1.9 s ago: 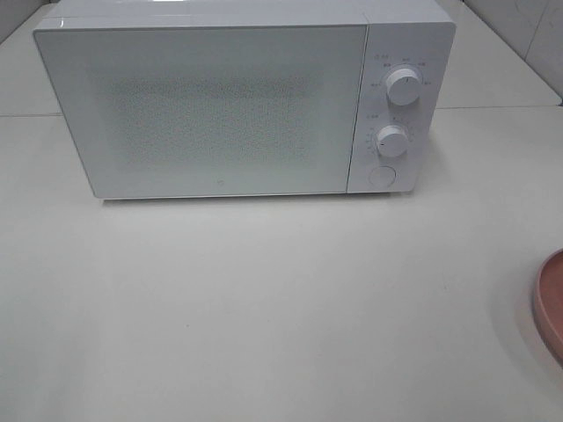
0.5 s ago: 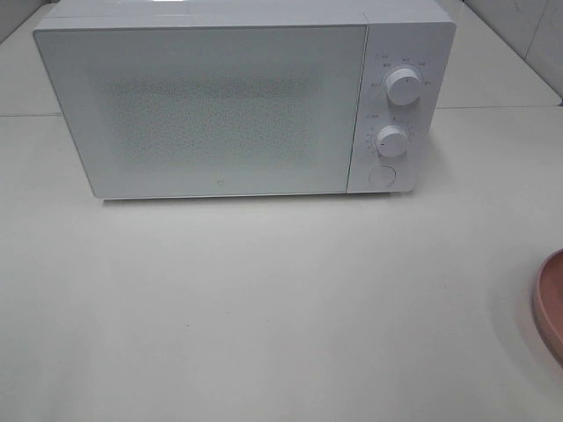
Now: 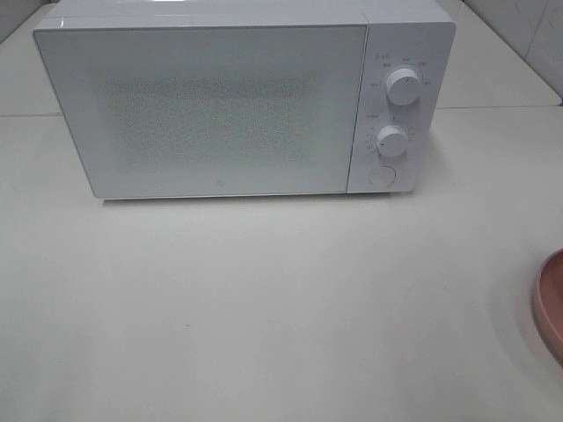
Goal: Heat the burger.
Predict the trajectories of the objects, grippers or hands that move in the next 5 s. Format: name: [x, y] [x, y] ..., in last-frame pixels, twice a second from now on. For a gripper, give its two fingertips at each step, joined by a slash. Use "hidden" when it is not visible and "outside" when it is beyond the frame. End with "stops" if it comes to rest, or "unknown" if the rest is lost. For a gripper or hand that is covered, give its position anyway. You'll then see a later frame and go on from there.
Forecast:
black robot gripper: outside outside [525, 130]/[532, 126] [467, 155]/[475, 151] [431, 153]/[439, 150] [392, 166]/[400, 165] [413, 188]/[417, 182] [415, 191]/[416, 185] [408, 200]/[408, 194] [399, 198]/[399, 192] [390, 182]/[390, 176]

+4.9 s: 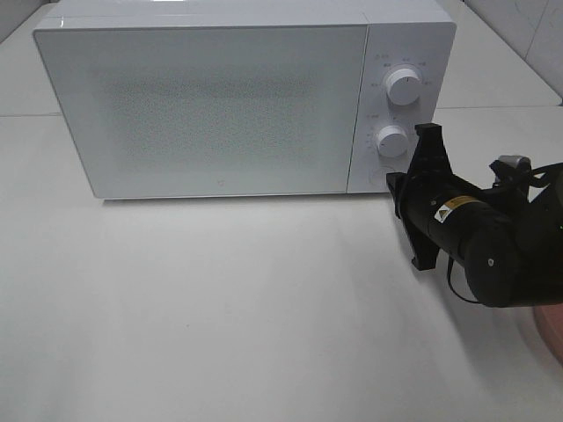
white microwave door: [211, 113] [211, 113] [211, 113] [203, 129] [182, 168] [151, 187] [139, 195] stops
black robot gripper: [391, 183]/[391, 177] [386, 181]/[386, 175] [381, 179]/[382, 173] [377, 178]/[378, 172] [375, 178]/[376, 172] [375, 178]/[376, 172] [376, 177]/[376, 172] [376, 176]/[376, 171] [385, 194]/[393, 196] [398, 241]/[419, 243] [412, 288]/[444, 289]

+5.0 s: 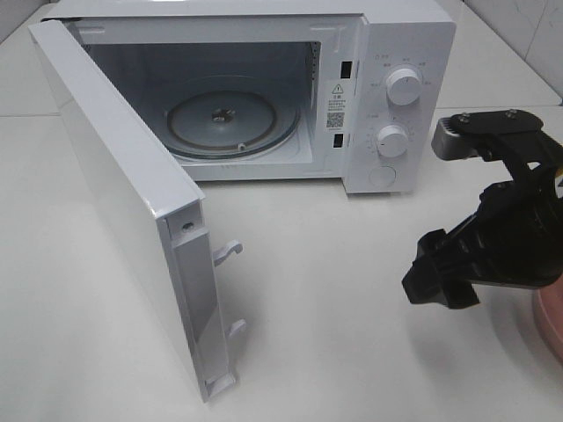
pink plate: [556, 304] [556, 304] [556, 304] [556, 304] [556, 304] [556, 304] [558, 302] [558, 302] [558, 306] [559, 299] [561, 286]
black robot gripper: [412, 288]/[444, 289] [456, 291]/[488, 291] [500, 294]/[532, 293] [520, 304]/[556, 298] [499, 325]/[547, 308] [504, 335]/[549, 314] [533, 326]/[544, 318] [534, 326]/[544, 319] [535, 336]/[545, 327] [539, 332]/[549, 323] [547, 320]/[556, 311]

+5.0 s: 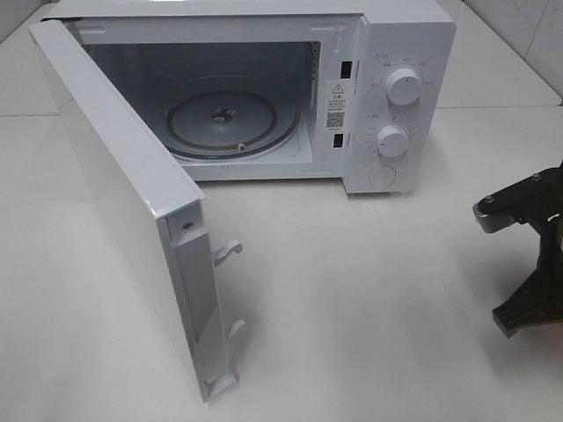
pink plate: [561, 286] [559, 275] [556, 263] [547, 251] [514, 233] [456, 220] [396, 218] [362, 214] [328, 210] [302, 197] [283, 186]
burger: hidden hidden hidden [547, 206] [503, 195] [432, 185] [356, 188] [321, 187] [287, 186] [262, 177] [242, 165]
black robot gripper: [547, 320]/[556, 311] [547, 313]/[555, 304] [547, 306]/[555, 296] [540, 296]/[547, 286] [514, 279]/[521, 268] [472, 265]/[477, 253] [424, 257]/[429, 245] [401, 252]/[405, 240] [378, 246]/[382, 235] [358, 236]/[363, 224] [335, 221]/[339, 210]

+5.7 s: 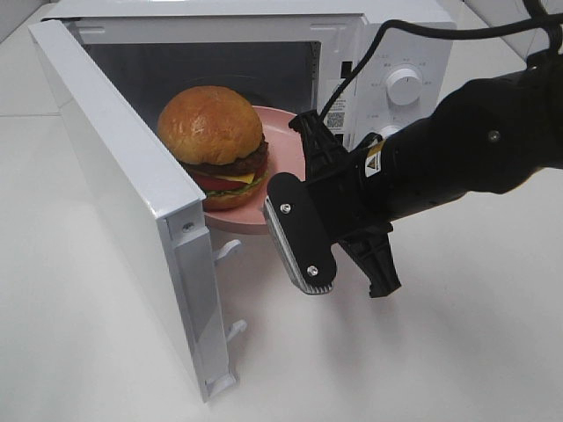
pink plate: [255, 170] [248, 159] [245, 151] [243, 145] [236, 138] [229, 131] [230, 113] [238, 114] stops
burger: [214, 149] [209, 139] [209, 133] [208, 127] [203, 118] [198, 113] [201, 94] [209, 94] stops
black robot gripper: [303, 200]/[306, 190] [290, 186]/[294, 176] [284, 175]/[288, 165] [281, 169]/[284, 159] [266, 158]/[269, 149] [252, 149]/[255, 139] [246, 140]/[248, 130] [247, 143]/[249, 133] [246, 144]/[248, 133] [248, 160]/[246, 114] [259, 177]/[258, 101]

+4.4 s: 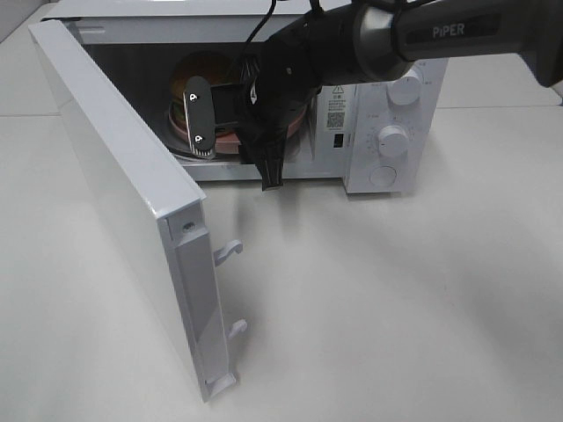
black robot gripper: [245, 156]/[244, 117] [256, 176]/[253, 101] [271, 180]/[275, 103] [320, 193]/[332, 143] [417, 195]/[444, 180] outside outside outside outside outside outside

